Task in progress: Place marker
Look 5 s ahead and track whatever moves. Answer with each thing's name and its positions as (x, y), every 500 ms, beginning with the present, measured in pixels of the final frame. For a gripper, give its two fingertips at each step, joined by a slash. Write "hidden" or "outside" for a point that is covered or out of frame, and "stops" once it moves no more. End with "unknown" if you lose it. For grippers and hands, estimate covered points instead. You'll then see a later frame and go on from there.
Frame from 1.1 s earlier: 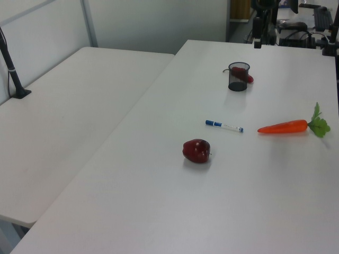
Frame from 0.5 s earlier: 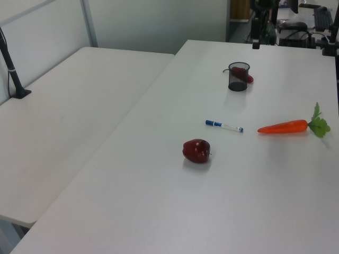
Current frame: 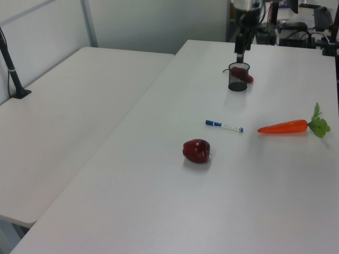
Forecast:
blue and white marker: (224, 126) (224, 126) (224, 126) (224, 126) (224, 126) (223, 127) (221, 112) (228, 78) (235, 55) (233, 39) (233, 50)
gripper: (246, 51)/(239, 62) (231, 83)/(220, 94) (226, 105)/(216, 117) (223, 115)/(214, 125) (216, 123)/(212, 128) (214, 125)/(212, 127) (212, 110)/(211, 112) (218, 75)/(216, 77) (227, 50)/(225, 52) (227, 33)/(225, 34) (227, 46)/(225, 47)

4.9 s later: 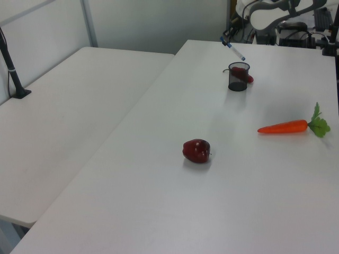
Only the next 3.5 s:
blue and white marker: (233, 48) (235, 60) (238, 71) stops
gripper: (226, 43)/(224, 45) (229, 55)/(227, 57) (231, 55)/(226, 58) (231, 49)/(219, 58) (216, 52)/(205, 60) (224, 57)/(215, 68) (250, 38)/(243, 48) (261, 32)/(255, 41)

